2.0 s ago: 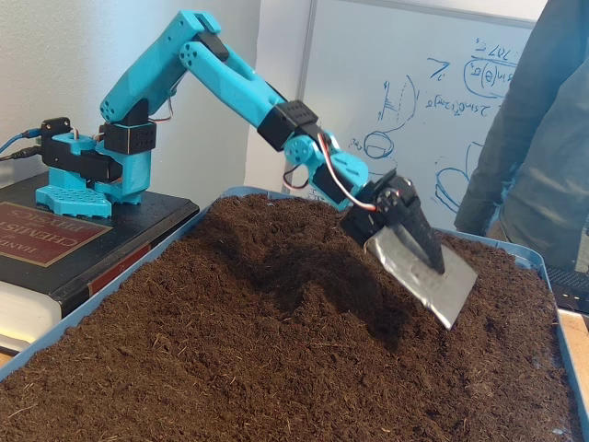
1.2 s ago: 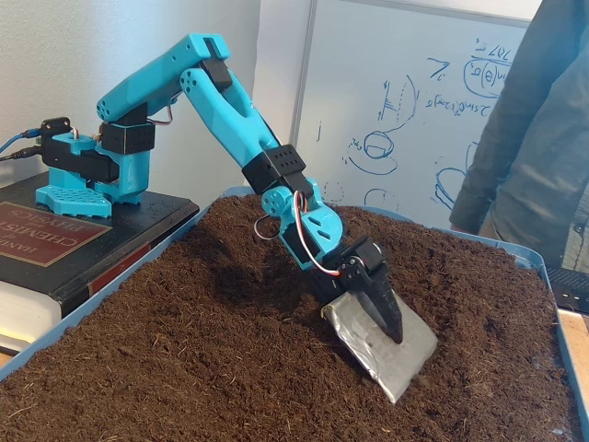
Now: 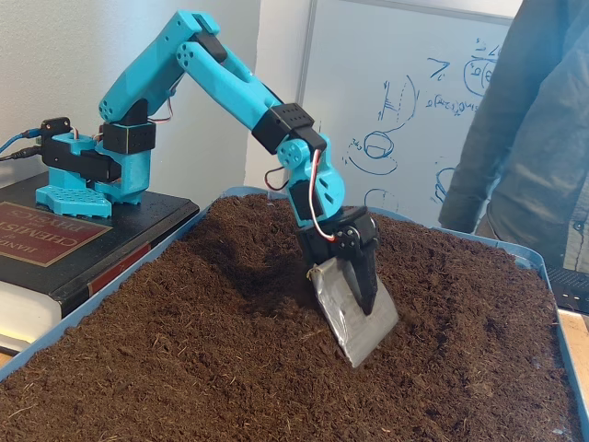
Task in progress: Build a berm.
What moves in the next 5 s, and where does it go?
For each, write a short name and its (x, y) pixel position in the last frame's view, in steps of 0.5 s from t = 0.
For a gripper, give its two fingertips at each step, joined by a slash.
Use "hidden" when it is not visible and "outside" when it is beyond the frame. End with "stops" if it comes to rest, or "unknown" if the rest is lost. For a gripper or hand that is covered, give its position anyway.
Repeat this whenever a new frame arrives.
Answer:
silver scraper blade: (354, 308) (332, 289) (341, 201) (300, 170) (265, 187) (257, 210) (258, 224) (268, 230) (288, 225) (312, 203) (308, 202)
black robot gripper: (368, 315)/(359, 317) (342, 297)/(334, 298) (353, 208)/(345, 209) (307, 178)/(300, 177) (269, 197)/(262, 194) (261, 221)/(254, 219) (263, 236)/(256, 233) (275, 241)/(267, 239) (296, 236)/(288, 236) (323, 214)/(315, 214) (320, 206)/(311, 208)

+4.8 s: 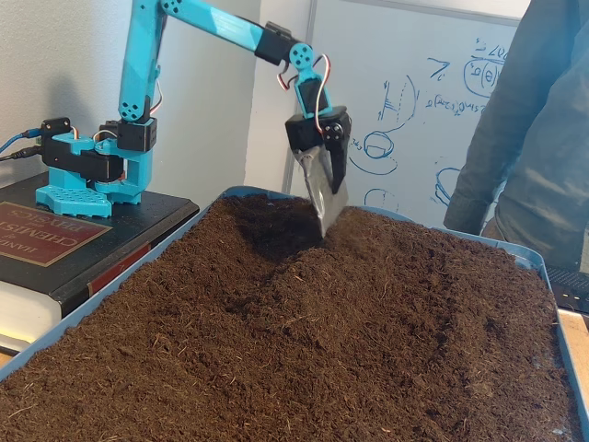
silver scraper blade: (322, 191) (288, 218) (254, 246) (250, 253) (266, 246) (282, 239) (294, 204) (270, 191) (224, 224) (221, 261) (232, 274)
black robot gripper: (334, 194)/(326, 197) (298, 224)/(289, 225) (262, 254)/(253, 252) (258, 262)/(249, 260) (275, 256)/(266, 254) (293, 249)/(283, 248) (307, 214)/(297, 215) (282, 201)/(272, 201) (230, 235)/(221, 231) (226, 275)/(218, 271) (239, 291)/(230, 287)

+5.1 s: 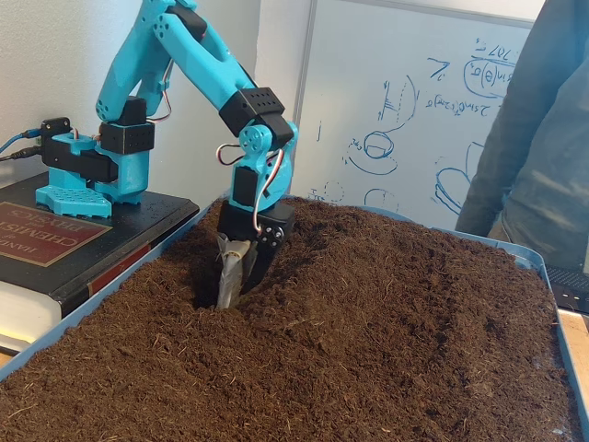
silver scraper blade: (235, 275) (250, 272) (274, 262) (296, 235) (292, 170) (344, 144) (362, 139) (275, 136) (198, 155) (195, 185) (199, 198)
black robot gripper: (242, 293)/(233, 289) (261, 289)/(251, 286) (286, 277)/(276, 275) (310, 245)/(299, 246) (306, 181)/(297, 182) (361, 152)/(352, 155) (379, 146)/(370, 150) (288, 147)/(279, 148) (208, 167)/(199, 166) (208, 194)/(199, 195) (212, 205)/(203, 207)

